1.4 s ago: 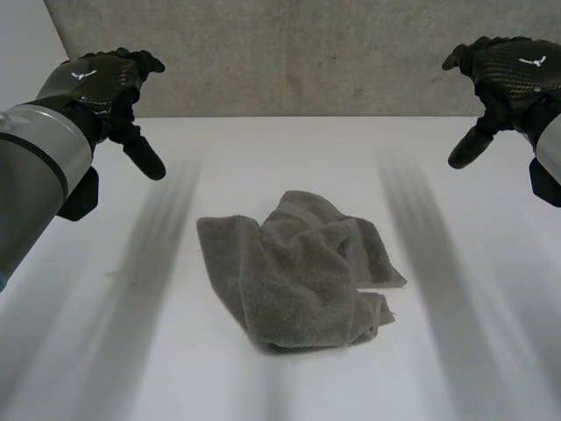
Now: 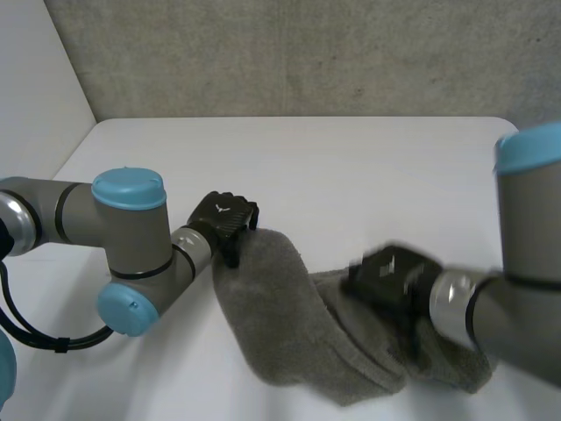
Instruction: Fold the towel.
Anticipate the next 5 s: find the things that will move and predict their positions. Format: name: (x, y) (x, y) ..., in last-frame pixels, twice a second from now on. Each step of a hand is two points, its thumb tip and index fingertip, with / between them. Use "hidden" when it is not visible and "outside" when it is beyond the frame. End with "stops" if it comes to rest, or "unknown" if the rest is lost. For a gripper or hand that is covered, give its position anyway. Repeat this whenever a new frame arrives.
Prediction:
gray towel: (339, 324) (342, 324) (337, 308) (311, 213) (291, 137) (290, 213) (293, 218) (288, 221) (279, 226) (275, 226) (272, 225)
left black-gloved robot hand: (233, 263)/(252, 226) (235, 258)/(259, 206) (229, 247)/(246, 206) (218, 165)/(228, 121) (191, 179)/(201, 153) (183, 272)/(199, 235) (171, 275)/(187, 225) (164, 274)/(178, 205) (193, 246)/(208, 168) (165, 237)/(160, 189) (151, 255)/(165, 181)
right black-gloved robot hand: (412, 355)/(346, 288) (387, 303)/(344, 242) (377, 298)/(332, 248) (370, 188)/(345, 153) (379, 195)/(352, 154) (397, 270)/(367, 222) (430, 262)/(408, 206) (418, 263)/(398, 217) (423, 249)/(404, 216) (425, 253)/(403, 218) (427, 253)/(405, 218)

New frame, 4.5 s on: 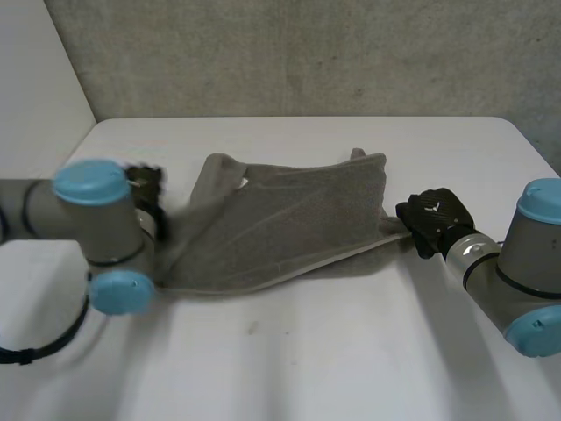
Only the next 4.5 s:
gray towel: (275, 226) (272, 225) (280, 222) (304, 180) (306, 177) (282, 138) (282, 152) (290, 182) (298, 213) (300, 217)
left black-gloved robot hand: (165, 237)/(160, 189) (151, 255)/(165, 181) (158, 257)/(171, 213) (105, 149)/(122, 109) (143, 117)/(149, 79) (132, 116)/(137, 92) (132, 160)/(138, 132) (140, 216)/(146, 179) (148, 271)/(154, 226) (132, 274)/(141, 238)
right black-gloved robot hand: (425, 253)/(403, 218) (427, 253)/(405, 218) (429, 251)/(407, 215) (481, 160)/(448, 119) (447, 96)/(422, 58) (428, 148)/(401, 112) (438, 197)/(410, 159) (451, 238)/(424, 200) (465, 280)/(438, 240) (474, 282)/(449, 242)

